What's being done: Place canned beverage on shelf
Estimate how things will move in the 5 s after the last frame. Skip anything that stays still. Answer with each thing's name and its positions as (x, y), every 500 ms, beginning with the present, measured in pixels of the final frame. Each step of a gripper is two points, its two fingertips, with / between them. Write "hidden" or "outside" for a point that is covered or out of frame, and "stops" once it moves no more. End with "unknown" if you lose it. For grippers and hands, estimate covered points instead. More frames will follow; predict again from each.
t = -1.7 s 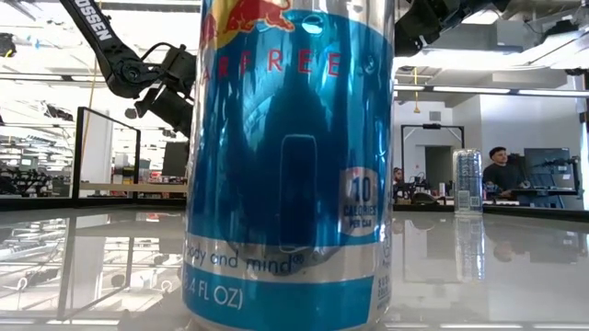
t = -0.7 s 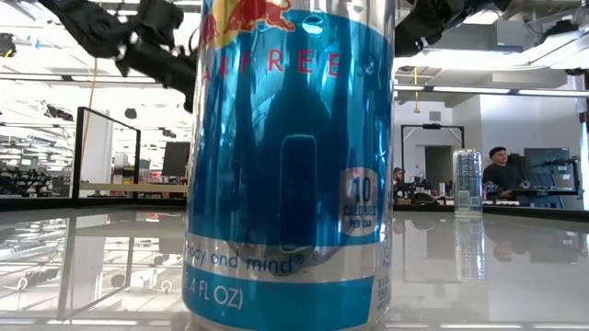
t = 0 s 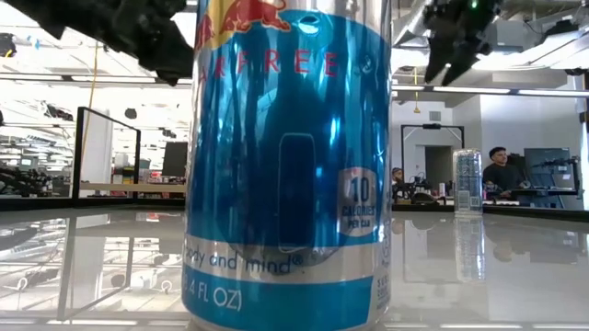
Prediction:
blue and silver Red Bull can: (467, 182) (467, 182) (467, 182) (467, 182) (467, 182) (467, 182) (467, 182) (467, 182) (467, 182) (467, 182) (454, 170)
robot's left gripper: (217, 73)/(217, 73) (209, 64)/(209, 64) (213, 57)/(213, 57) (195, 65)/(195, 65) (166, 21)/(165, 21) (155, 13)/(152, 10) (162, 21)/(147, 7) (167, 27)/(149, 12) (165, 38)/(148, 23) (161, 47)/(145, 33) (154, 64)/(137, 50)
robot's right gripper: (425, 85)/(443, 87) (423, 76)/(432, 91) (458, 35)/(452, 68) (484, 37)/(505, 70) outside/(570, 26) (573, 5)/outside (495, 26)/(513, 43) (453, 110)/(490, 108) (440, 139)/(475, 136) (442, 163)/(477, 159) (447, 168)/(469, 165)

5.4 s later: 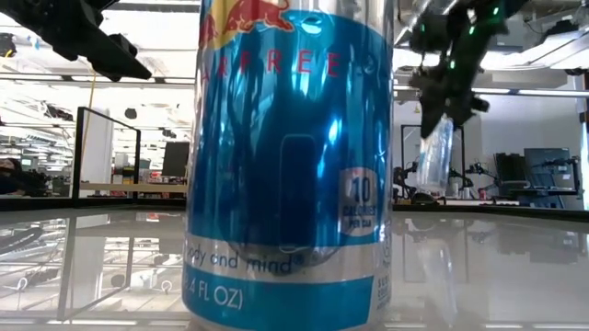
blue and silver Red Bull can: (435, 154) (459, 131) (463, 154) (433, 153) (433, 153) (433, 153) (433, 153) (433, 153) (430, 153) (432, 173) (435, 198)
robot's left gripper: (149, 73)/(131, 61) (149, 75)/(133, 65) (145, 83)/(127, 74) (145, 82)/(128, 73) (145, 82)/(128, 73) (146, 83)/(129, 74) (148, 85)/(133, 78) stops
robot's right gripper: (419, 135)/(435, 139) (453, 96)/(434, 111) (459, 120)/(436, 133) (458, 75)/(427, 111) (399, 37)/(419, 75) (375, 31)/(408, 70) (389, 58)/(419, 73) (402, 60)/(434, 74) (403, 79)/(434, 94) (437, 73)/(448, 80) (490, 105)/(413, 104)

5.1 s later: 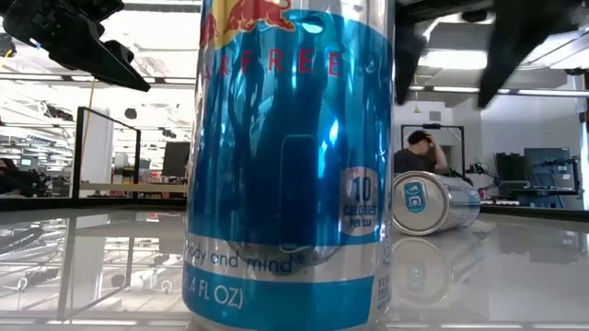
blue and silver Red Bull can: (435, 203) (438, 203) (440, 203) (446, 203) (456, 203) (456, 203) (456, 203) (454, 203) (443, 199) (433, 196) (421, 193)
robot's right gripper: (480, 109)/(399, 104) (460, 195)/(387, 181) (442, 219)/(384, 204) (445, 219)/(398, 207) (478, 228)/(424, 214) (474, 232)/(438, 223) (479, 232)/(441, 224) (481, 236)/(432, 223) (474, 215)/(436, 211) (461, 210)/(424, 207) (446, 210)/(412, 206)

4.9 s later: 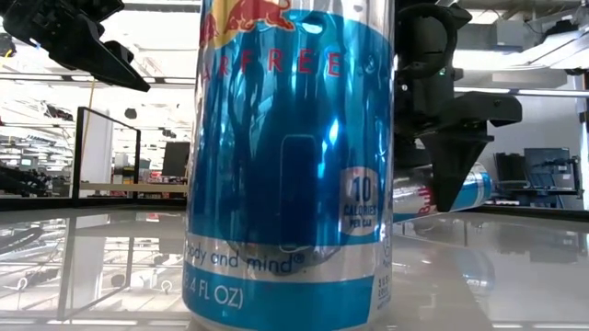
blue and silver Red Bull can: (425, 193) (406, 192) (393, 201) (392, 201) (392, 201) (390, 191) hidden hidden hidden (262, 120) (262, 123)
robot's right gripper: (446, 210)/(412, 206) (423, 208)/(394, 204) (411, 206)/(381, 202) (421, 208)/(386, 203) (414, 208)/(386, 200) (411, 207)/(390, 202) (359, 104)/(345, 110) (306, 34)/(300, 47) (232, 82)/(232, 96) (217, 147)/(219, 155) (216, 155)/(219, 167)

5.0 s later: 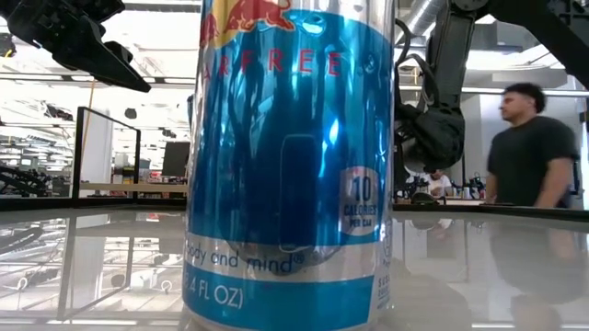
robot's right gripper: (216, 155)/(219, 167) (222, 154)/(220, 170) (239, 150)/(234, 164) (240, 146)/(235, 159) (238, 152)/(237, 166) (234, 143)/(235, 162) (246, 88)/(246, 113) (247, 95)/(249, 112) (245, 95)/(249, 111) (241, 97)/(248, 113) (240, 107)/(247, 120)

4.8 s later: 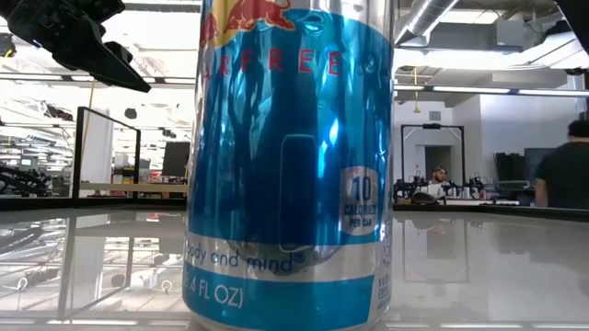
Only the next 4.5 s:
robot's left gripper: (149, 86)/(136, 79) (149, 86)/(136, 79) (149, 86)/(136, 79) (149, 86)/(136, 79) (149, 86)/(136, 79) (149, 86)/(136, 79) (149, 86)/(136, 79) (149, 87)/(136, 80) (149, 87)/(136, 80) (190, 44)/(186, 37)
robot's right gripper: (244, 109)/(250, 123) (238, 107)/(244, 118) (218, 66)/(221, 77) (217, 51)/(222, 62) (250, 91)/(253, 96) (258, 107)/(261, 109) (265, 114)/(268, 117) (266, 114)/(269, 118) (263, 88)/(267, 94) (334, 43)/(333, 58)

